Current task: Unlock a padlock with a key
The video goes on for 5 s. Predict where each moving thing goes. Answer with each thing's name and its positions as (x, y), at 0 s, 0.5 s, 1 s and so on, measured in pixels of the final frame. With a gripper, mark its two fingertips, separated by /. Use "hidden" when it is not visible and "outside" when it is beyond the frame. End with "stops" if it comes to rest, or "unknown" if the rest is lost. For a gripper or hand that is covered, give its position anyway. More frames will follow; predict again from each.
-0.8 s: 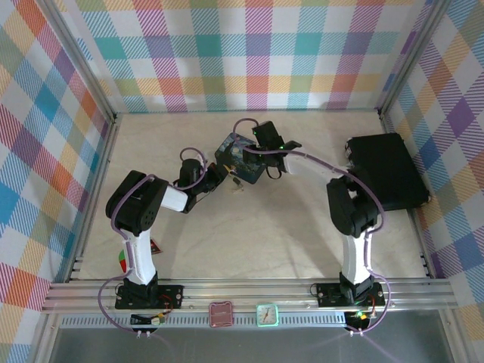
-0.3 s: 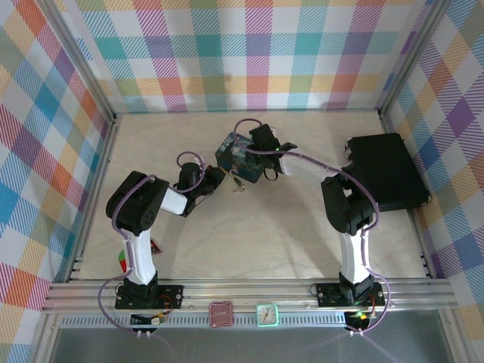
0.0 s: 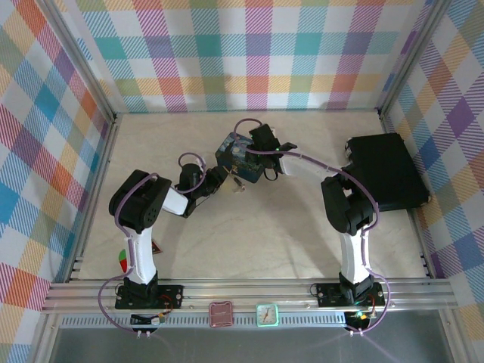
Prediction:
blue Starry Night tin box: (241, 158) (242, 157) (244, 157) (245, 156) (245, 156) (247, 156) (249, 153) (251, 150) stops
robot's left gripper: (224, 172)/(228, 169) (230, 172)/(233, 169) (232, 172)/(234, 170) (212, 150)/(217, 144) (212, 137)/(218, 131) (222, 145)/(226, 139) (224, 146)/(227, 141) (220, 150)/(224, 144) (232, 164)/(236, 160) (233, 163)/(238, 159) (239, 156)/(239, 156)
robot's right gripper: (254, 152)/(268, 153) (255, 151)/(269, 152) (255, 155)/(269, 154) (240, 178)/(254, 173) (242, 190)/(253, 186) (241, 185)/(246, 183) (243, 180)/(245, 180) stops

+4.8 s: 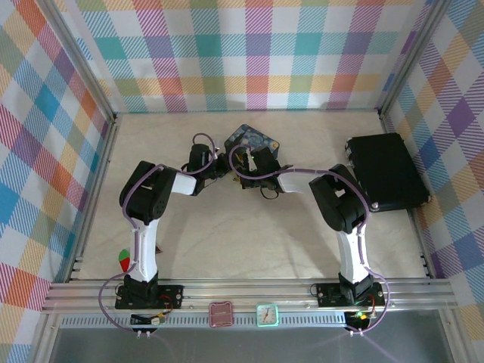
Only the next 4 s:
small padlock: hidden hidden hidden (237, 172) (230, 173) (231, 187) (233, 198) stops
small silver keys: (238, 180) (238, 180) (239, 180) (239, 181) (235, 181) (235, 194) (235, 205) stops
robot's left gripper: (236, 159)/(239, 156) (238, 157)/(238, 157) (236, 158)/(236, 158) (231, 159)/(231, 159) (219, 160)/(219, 160) (223, 169)/(223, 169) (224, 186)/(231, 182) (190, 165)/(213, 157) (143, 180)/(170, 175)
robot's right gripper: (243, 177)/(243, 177) (243, 175)/(255, 173) (261, 146)/(278, 152) (262, 152)/(272, 159) (261, 152)/(271, 160) (260, 153)/(283, 157) (298, 169)/(325, 169) (324, 176)/(350, 177) (324, 176)/(349, 176)

